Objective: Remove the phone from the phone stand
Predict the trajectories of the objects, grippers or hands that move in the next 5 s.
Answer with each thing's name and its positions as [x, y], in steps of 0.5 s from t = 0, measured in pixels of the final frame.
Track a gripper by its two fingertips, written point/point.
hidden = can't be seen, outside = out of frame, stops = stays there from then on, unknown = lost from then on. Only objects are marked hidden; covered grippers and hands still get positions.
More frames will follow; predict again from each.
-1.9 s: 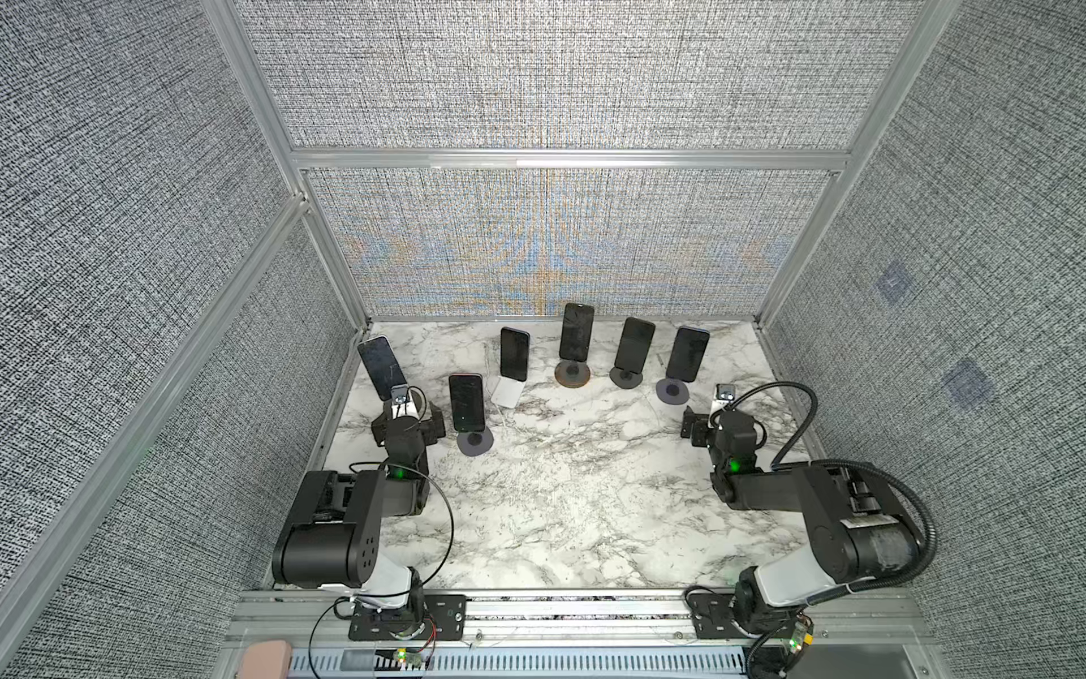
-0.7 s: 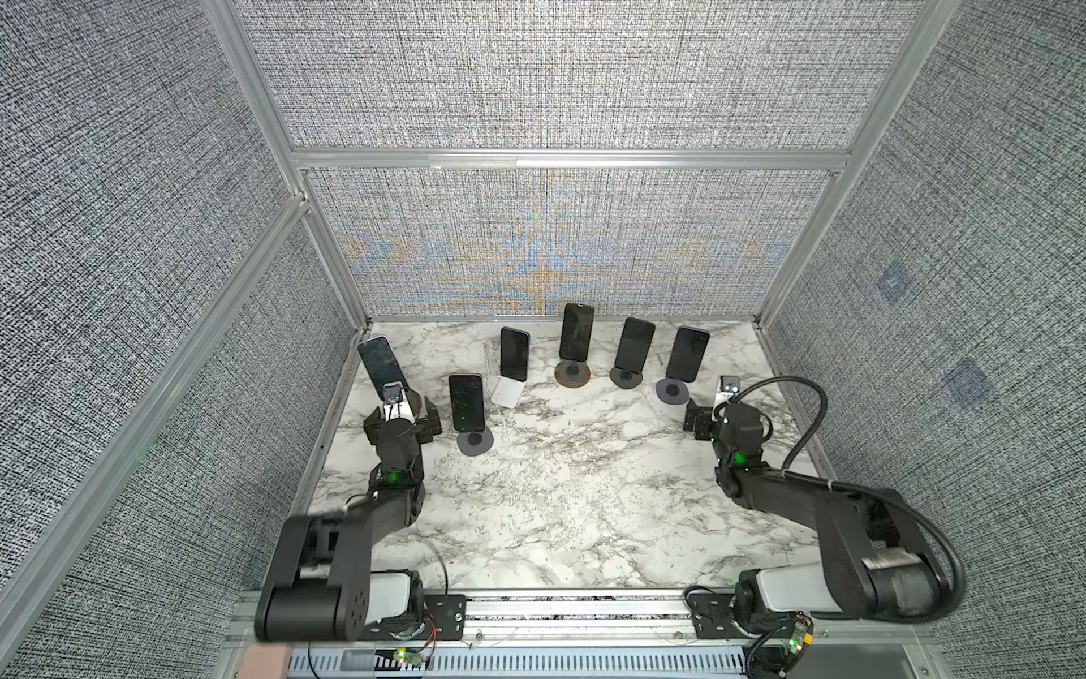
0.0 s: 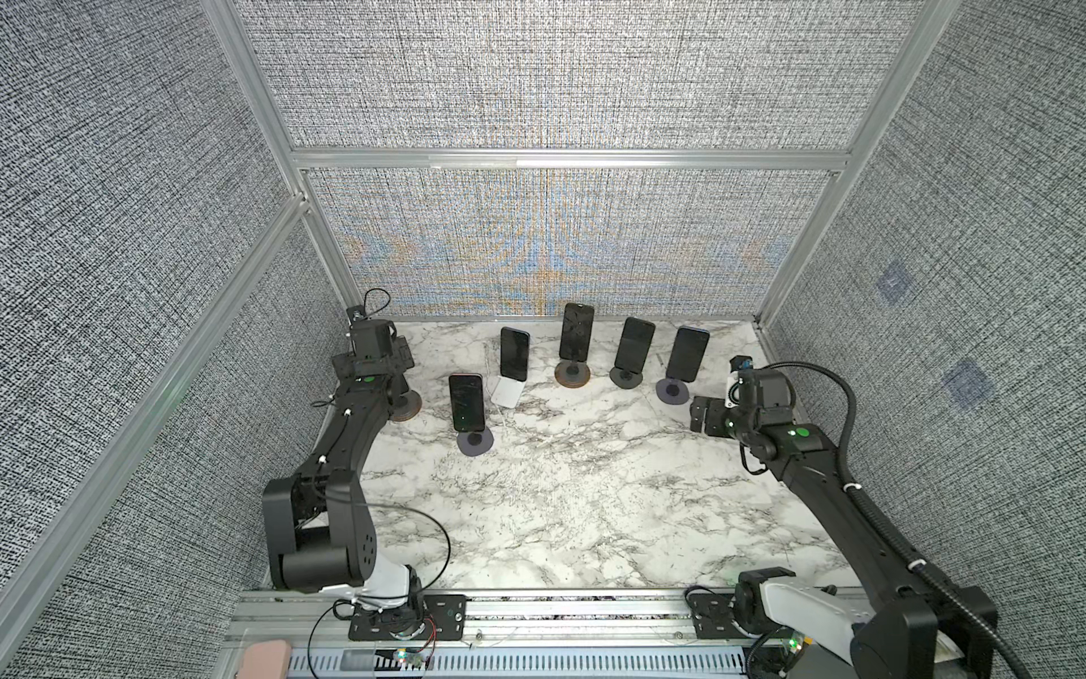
dark blue-black smartphone: [382, 368] [382, 368] [382, 368] [382, 368] [382, 368] [383, 367] [388, 357] [444, 360] [511, 375] [518, 379] [518, 381]
robot's left gripper: [347, 361]/[391, 346] [352, 355]/[392, 340] [358, 358]/[392, 344] [361, 359]/[390, 347] [362, 359]/[391, 347] [362, 354]/[392, 343] [360, 343]/[393, 331] [422, 336]/[457, 333] [504, 352]/[531, 349] [511, 356]/[537, 352] [511, 360]/[538, 356]
robot's right gripper: [692, 407]/[737, 412] [693, 416]/[738, 420] [694, 415]/[739, 420] [691, 415]/[736, 421] [690, 416]/[734, 422] [688, 418]/[732, 423] [682, 414]/[725, 417] [614, 410]/[642, 396] [533, 413]/[547, 400] [529, 394]/[540, 388] [526, 389]/[528, 389]

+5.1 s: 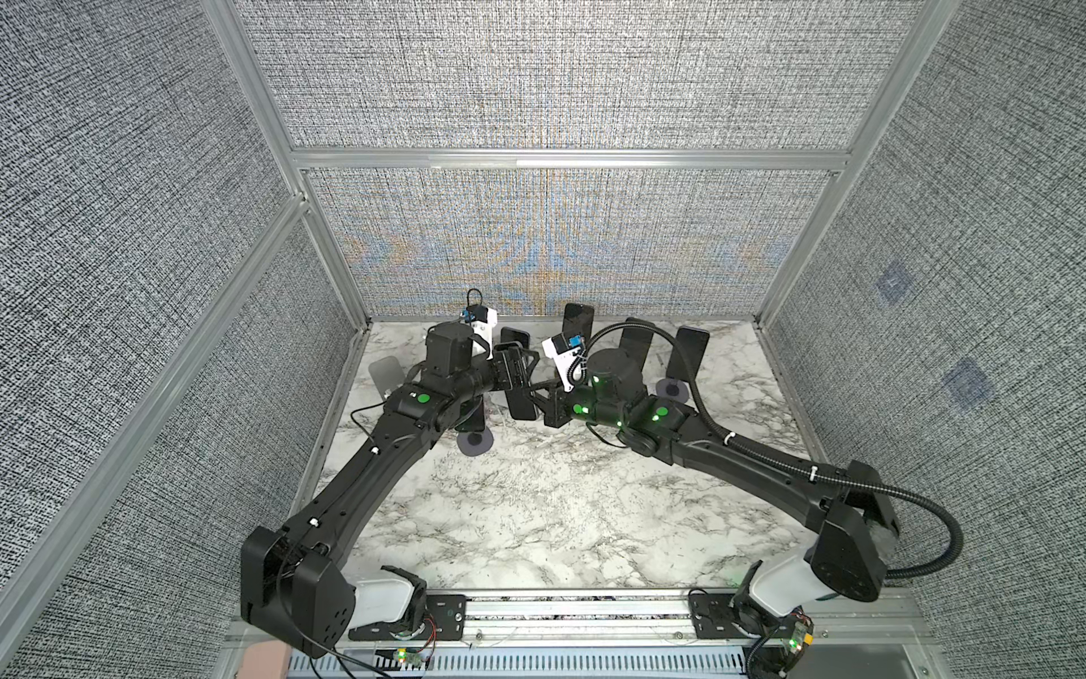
dark blue-black smartphone: [518, 382] [536, 382] [562, 436] [535, 459] [518, 464] stops
robot's left gripper: [510, 360]/[537, 356] [497, 354]/[535, 353] [465, 377]/[509, 377] [453, 399]/[498, 397] [448, 403]/[493, 400] [446, 405]/[491, 402] [443, 407]/[488, 404] [445, 402]/[490, 401] [446, 389]/[490, 389] stops
robot's right gripper: [526, 390]/[527, 389] [546, 389]/[546, 389] [568, 442]/[569, 442] [538, 468]/[538, 469] [523, 468]/[524, 468] [519, 472]/[527, 475] [515, 470]/[527, 474] [506, 466]/[534, 473] [522, 464]/[549, 468] [531, 462]/[558, 466] [532, 462]/[559, 466]

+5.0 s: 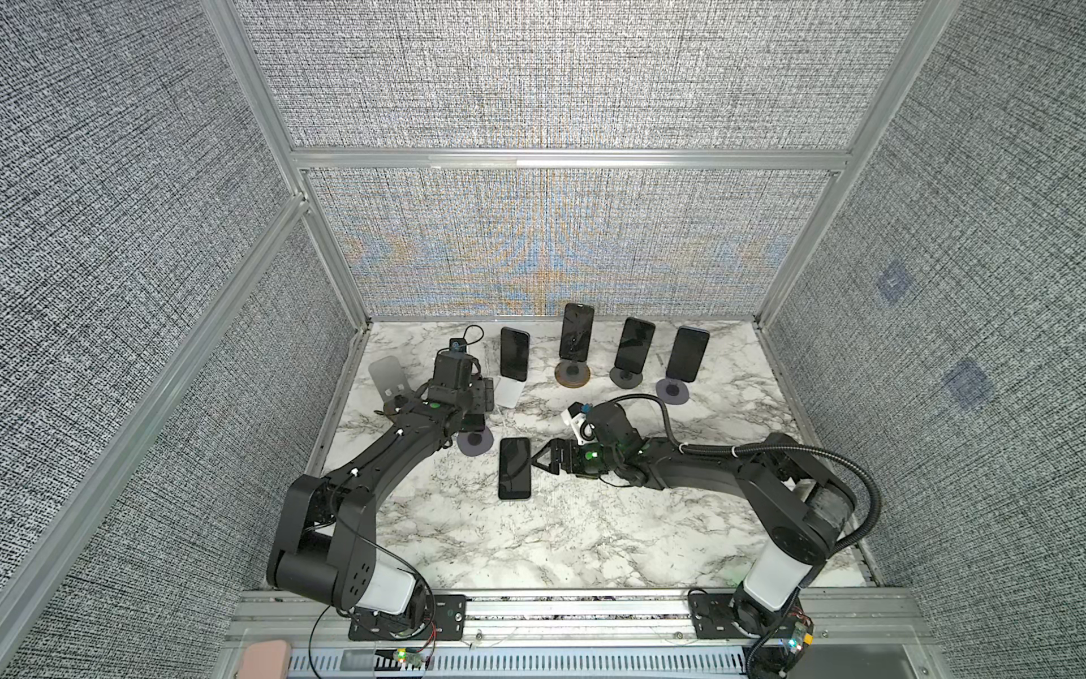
black smartphone with pinkish edge: [467, 402] [467, 402] [465, 402] [473, 399] [499, 411] [504, 409] [525, 411] [559, 443] [561, 464] [552, 466] [546, 467]
robot's left gripper: [450, 387]/[486, 387] [450, 386]/[483, 386] [448, 384]/[480, 384] [458, 380]/[490, 379] [487, 395]/[515, 392] [493, 392]/[520, 389] [487, 388]/[523, 386] [477, 430]/[519, 432] [485, 461]/[523, 459] [491, 464]/[529, 460] [494, 465]/[531, 461]
robot's right gripper: [532, 462]/[559, 466] [533, 463]/[560, 467] [534, 453]/[560, 458] [526, 439]/[543, 434] [510, 413]/[519, 407] [510, 412]/[512, 410] [525, 408]/[525, 408] [569, 450]/[569, 450] [566, 464]/[566, 464] [557, 464]/[557, 464] [555, 465]/[555, 465]

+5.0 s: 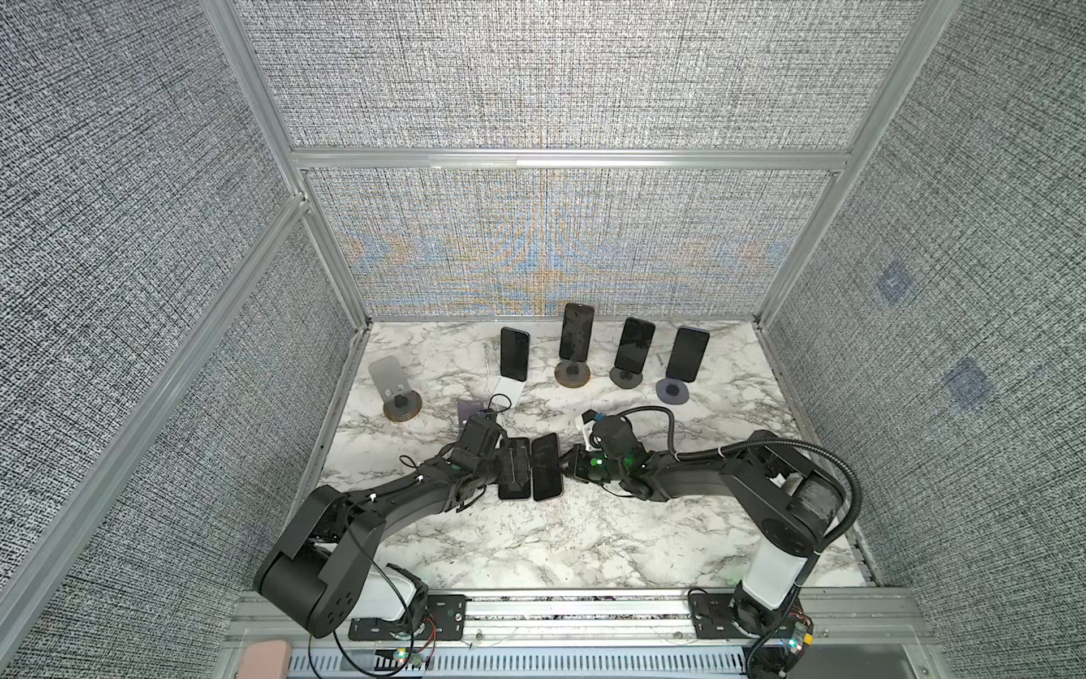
robot's left gripper: [494, 465]/[531, 461] [494, 464]/[532, 460] [494, 464]/[532, 460] [495, 462]/[532, 458] [494, 461]/[532, 457] [491, 458]/[529, 454] [490, 447]/[529, 444] [493, 389]/[535, 392] [495, 343]/[533, 352] stops
robot's right gripper: [555, 465]/[555, 465] [555, 464]/[555, 464] [555, 466]/[560, 467] [552, 463]/[559, 466] [547, 462]/[558, 466] [543, 463]/[556, 468] [535, 458]/[560, 467] [555, 460]/[587, 468] [574, 466]/[606, 470] stops

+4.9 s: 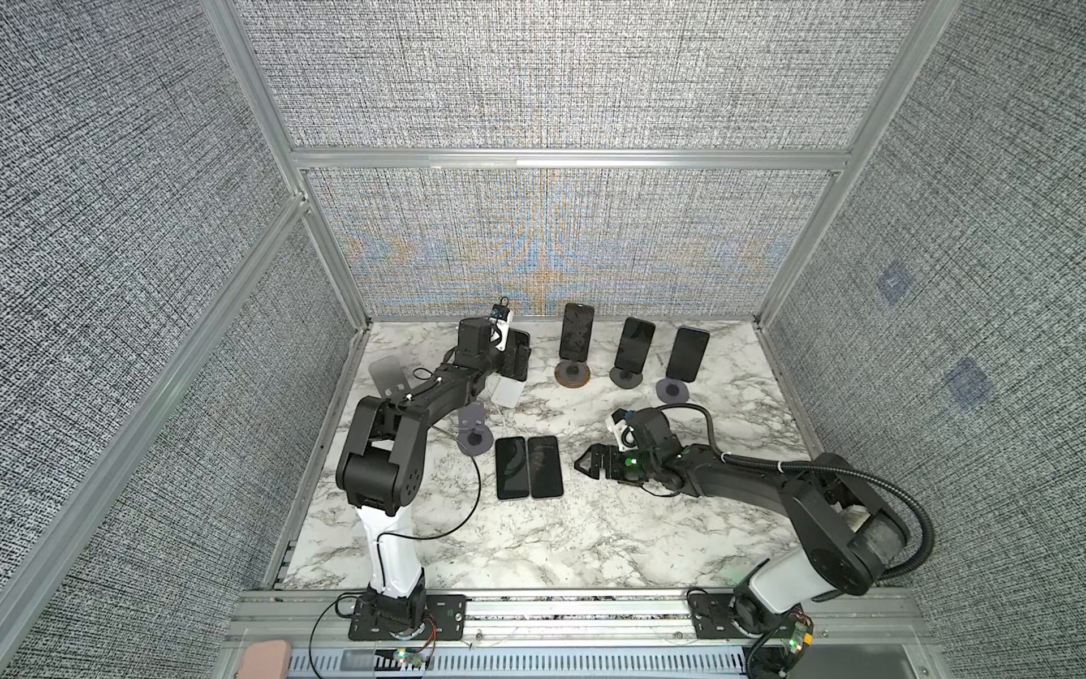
black smartphone: [514, 355] [514, 355] [514, 356] [523, 388] [532, 407] [533, 412] [534, 411] [567, 421] [589, 457] [582, 463] [578, 466]
robot's left gripper: [497, 342]/[530, 351] [502, 341]/[528, 349] [499, 337]/[526, 344] [510, 380]/[532, 379] [517, 396]/[538, 394] [519, 401]/[540, 399] [514, 399]/[542, 396] [503, 402]/[535, 400] [482, 436]/[521, 436] [482, 457]/[521, 458] [490, 460]/[528, 462]
robot's right gripper: [575, 466]/[605, 472] [575, 464]/[605, 471] [575, 447]/[603, 449] [569, 415]/[587, 405] [545, 417]/[560, 406] [543, 411]/[545, 410] [543, 410]/[543, 409] [575, 420]/[575, 420] [596, 453]/[596, 453] [593, 460]/[593, 460] [597, 467]/[597, 467]

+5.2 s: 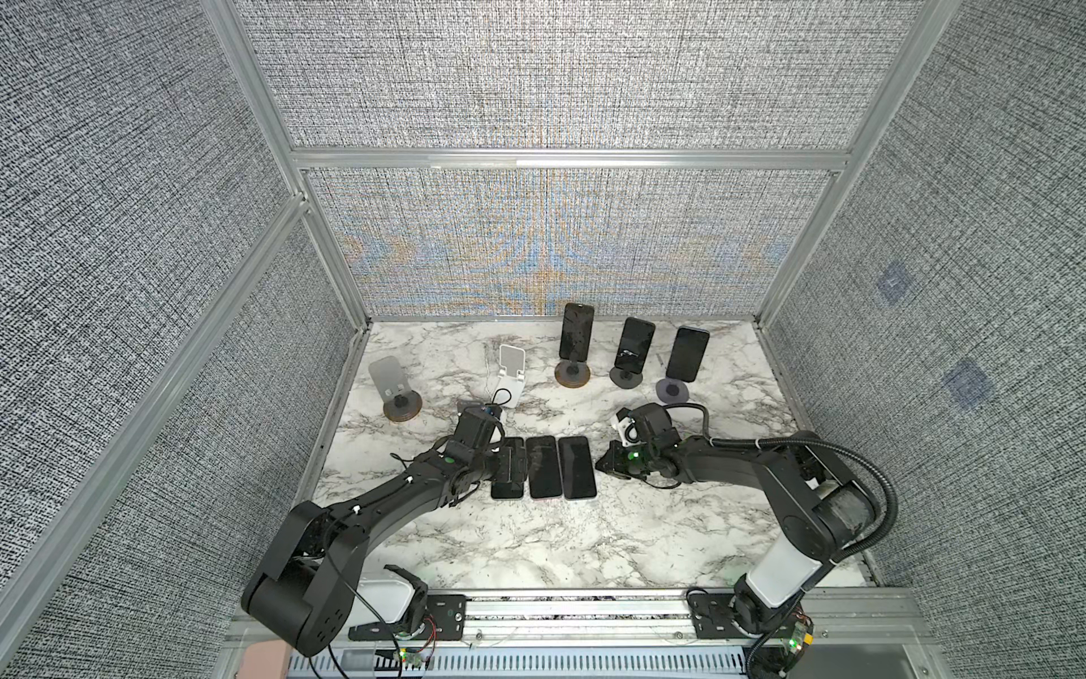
robot's left gripper: [493, 459]/[530, 462] [493, 462]/[531, 465] [492, 454]/[530, 457] [500, 415]/[540, 423] [526, 346]/[566, 358] [554, 321]/[591, 332] stops
robot's right gripper: [595, 467]/[596, 467] [583, 465]/[587, 466] [580, 465]/[587, 467] [573, 454]/[598, 459] [586, 462]/[619, 463] [603, 469]/[638, 469] [606, 471]/[642, 471] [608, 471]/[644, 471] [609, 469]/[645, 469] [609, 460]/[644, 459] [614, 458]/[649, 456]

